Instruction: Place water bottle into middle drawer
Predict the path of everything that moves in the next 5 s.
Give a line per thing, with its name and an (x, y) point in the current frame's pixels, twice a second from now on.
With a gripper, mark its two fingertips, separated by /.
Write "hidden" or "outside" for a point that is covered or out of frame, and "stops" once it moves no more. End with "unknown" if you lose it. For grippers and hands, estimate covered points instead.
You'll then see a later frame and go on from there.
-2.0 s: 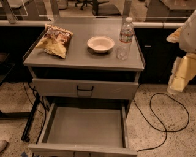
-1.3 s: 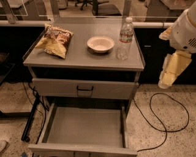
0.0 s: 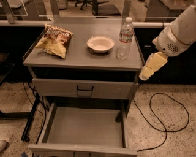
robot gripper with yellow fingers: (142, 79)/(153, 42) (140, 79)/(153, 44) (134, 74)/(148, 42) (126, 67)/(140, 39) (118, 61)/(133, 35) (118, 57)/(135, 32) (119, 54)/(136, 29) (119, 53)/(137, 28) (121, 48)/(138, 22) (121, 41)/(139, 15) (119, 43)/(136, 19)

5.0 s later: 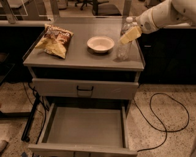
clear plastic water bottle: (126, 39) (125, 39) (125, 39) (124, 39) (123, 39) (123, 39) (123, 38) (128, 43) (131, 49) (132, 55) (129, 67)
robot gripper with yellow fingers: (119, 43)/(136, 19) (118, 44)/(132, 23) (116, 46)/(128, 26) (117, 42)/(124, 30) (117, 41)/(122, 32) (117, 41)/(122, 32) (117, 40)/(122, 31) (122, 46)/(127, 35) (124, 52)/(129, 41) (124, 58)/(129, 46) (121, 70)/(126, 57)

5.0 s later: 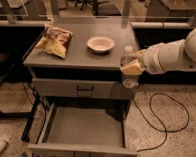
clear plastic water bottle: (129, 67) (127, 75) (124, 91) (119, 93) (114, 95) (110, 98) (107, 103) (107, 105) (106, 108) (105, 112) (105, 118)
robot gripper with yellow fingers: (121, 70)/(126, 57) (118, 77)/(125, 65) (115, 93)/(122, 82) (111, 94)/(117, 84) (106, 96)/(112, 87) (102, 98)/(109, 90) (100, 103)/(107, 95) (99, 105)/(107, 97) (99, 108)/(106, 101) (98, 112)/(105, 105) (98, 117)/(105, 111)

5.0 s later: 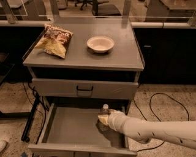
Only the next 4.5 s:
clear plastic water bottle: (105, 118) (104, 121) (103, 123) (103, 125) (103, 126) (104, 127) (104, 127) stops
robot gripper with yellow fingers: (98, 117)/(105, 111) (97, 120)/(105, 113) (97, 122)/(104, 116) (97, 124)/(104, 118) (97, 125)/(105, 119) (98, 126)/(105, 120) (98, 126)/(105, 121) (98, 127)/(106, 121) (98, 127)/(106, 121) (97, 128)/(111, 121)

